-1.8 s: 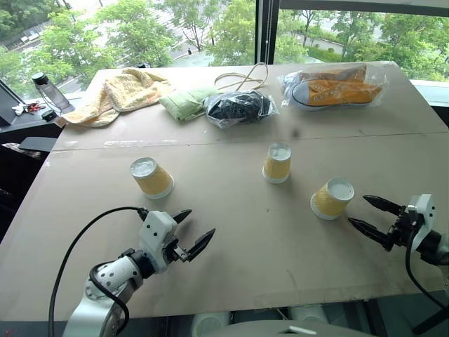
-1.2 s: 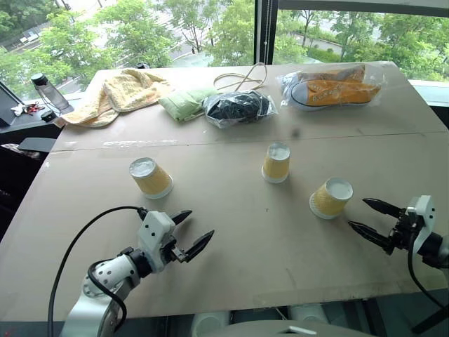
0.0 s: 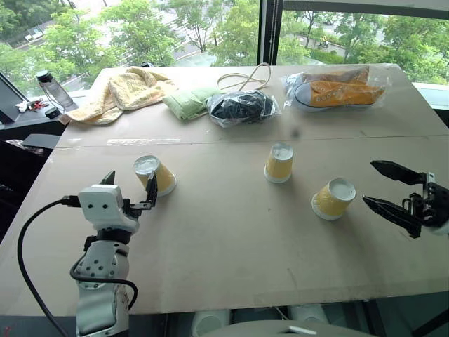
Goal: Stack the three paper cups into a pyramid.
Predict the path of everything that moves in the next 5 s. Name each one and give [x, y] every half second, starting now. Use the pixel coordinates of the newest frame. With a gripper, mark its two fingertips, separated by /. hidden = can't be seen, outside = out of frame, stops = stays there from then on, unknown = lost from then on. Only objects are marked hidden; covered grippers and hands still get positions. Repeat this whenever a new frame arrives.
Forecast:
yellow paper cup: [155, 176] [154, 174] [154, 172] [158, 171] [200, 173] [234, 180] [239, 183] stops
yellow paper cup: [333, 199] [333, 199] [333, 199] [333, 199] [333, 199] [333, 199] [333, 198] [333, 197] [333, 197] [333, 197] [327, 191]
left gripper: [115, 170]/[154, 171] [127, 166]/[161, 169] [136, 164]/[167, 167] [141, 160]/[166, 161] [187, 158]/[208, 165] [228, 161]/[247, 180] [227, 159]/[244, 189] [218, 169]/[226, 209] [217, 177]/[220, 222] [213, 177]/[218, 221] [204, 180]/[211, 222]
right gripper: [370, 162]/[362, 197] [385, 175]/[383, 216] [397, 184]/[400, 230] [399, 179]/[404, 227] [400, 177]/[405, 225] [397, 178]/[402, 226] [386, 177]/[383, 218] [365, 177]/[353, 208] [350, 175]/[335, 201] [343, 174]/[328, 200] [337, 170]/[321, 192]

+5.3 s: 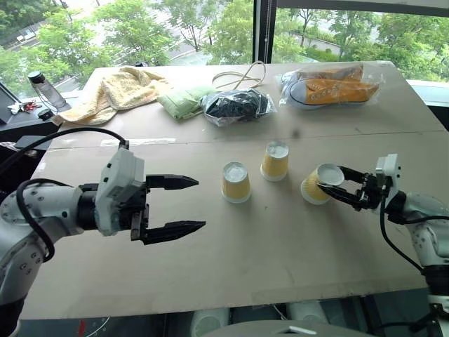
yellow paper cup: [322, 184] [277, 182] [264, 185] stops
yellow paper cup: [274, 161] [272, 159] [271, 158] [271, 158] [271, 158] [271, 158] [268, 152] [263, 143] [257, 138] [251, 151] [250, 156]
left gripper: [199, 183]/[206, 223] [185, 189]/[196, 226] [183, 186]/[195, 224] [181, 175]/[196, 212] [180, 162]/[197, 198] [174, 155]/[193, 189] [171, 155]/[192, 188] [173, 156]/[193, 189] [174, 157]/[194, 190] stops
right gripper: [333, 166]/[316, 184] [284, 163]/[272, 184] [270, 165]/[258, 188] [269, 163]/[260, 192] [285, 142]/[274, 168] [282, 135]/[270, 158] [273, 131]/[262, 154] [268, 119]/[256, 142] [262, 113]/[250, 136] [252, 124]/[242, 149] [248, 128]/[241, 156]

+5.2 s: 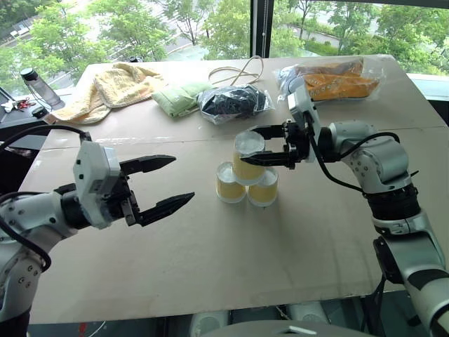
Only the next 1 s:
left gripper: [176, 159]/[195, 193] [178, 167]/[196, 200] [185, 192]/[205, 213]
right gripper: [247, 130]/[240, 159] [261, 126]/[258, 160] [318, 165]/[309, 189]

